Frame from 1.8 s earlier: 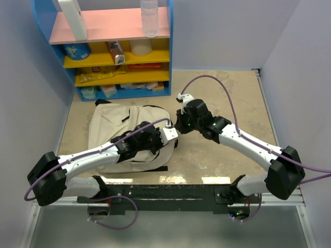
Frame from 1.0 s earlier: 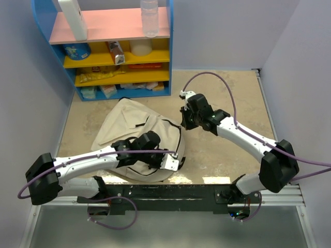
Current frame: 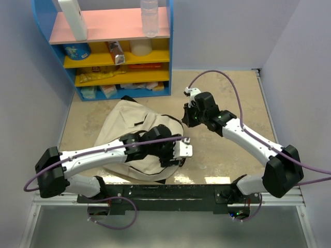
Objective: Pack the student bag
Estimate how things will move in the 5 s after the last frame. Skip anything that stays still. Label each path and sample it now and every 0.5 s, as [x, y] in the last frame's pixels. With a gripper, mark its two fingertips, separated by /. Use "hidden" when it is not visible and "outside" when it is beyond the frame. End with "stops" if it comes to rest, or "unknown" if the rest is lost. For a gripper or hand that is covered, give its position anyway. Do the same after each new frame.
robot's left gripper: [177, 147]/[177, 163] [179, 137]/[184, 150] [179, 146]/[179, 146] [181, 152]/[181, 152] [180, 154]/[180, 154] [180, 157]/[180, 157] [180, 161]/[180, 163] [178, 142]/[182, 158] [184, 156]/[184, 156] [183, 157]/[183, 157] [182, 152]/[182, 156]
robot's right gripper: [183, 120]/[183, 120] [184, 123]/[184, 123] [184, 124]/[184, 124] [181, 125]/[181, 125] [183, 124]/[183, 124] [184, 127]/[184, 127] [188, 135]/[188, 135] [190, 137]/[190, 137] [190, 136]/[190, 136] [184, 131]/[184, 131] [183, 124]/[183, 124]

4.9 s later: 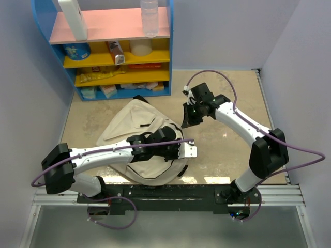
beige backpack: [143, 143] [149, 138] [151, 136] [151, 136] [151, 136] [151, 137] [151, 137] [151, 137] [152, 139] stops
robot's left gripper: [182, 155]/[182, 155] [182, 108]/[187, 128] [154, 94]/[163, 110] [157, 88]/[169, 99] [165, 85]/[176, 95] [172, 88]/[179, 93] [175, 92]/[181, 97] [178, 96]/[178, 96] [175, 100]/[175, 100] [176, 105]/[176, 105] [173, 103]/[173, 103]
robot's right gripper: [183, 125]/[183, 125] [174, 92]/[181, 91] [175, 97]/[190, 96] [176, 113]/[187, 111] [180, 113]/[183, 113] [180, 114]/[182, 113] [180, 114]/[182, 113] [183, 115]/[184, 115] [187, 120]/[187, 120] [191, 127]/[191, 127] [183, 116]/[195, 113]

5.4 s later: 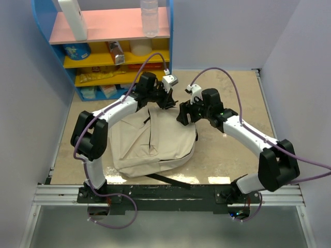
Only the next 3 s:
beige backpack: [152, 141] [152, 141] [152, 141] [154, 141] [158, 138] [164, 135] [171, 132]
robot's left gripper: [175, 103]/[175, 103] [175, 103]/[175, 103] [175, 103]/[175, 103] [175, 105]/[175, 105] [169, 103]/[170, 104] [155, 87]/[167, 98] [124, 97]/[138, 109]
robot's right gripper: [177, 119]/[187, 113] [176, 112]/[181, 108] [178, 112]/[178, 112] [184, 115]/[184, 115] [187, 112]/[187, 112] [200, 105]/[215, 106] [205, 97]/[222, 99]

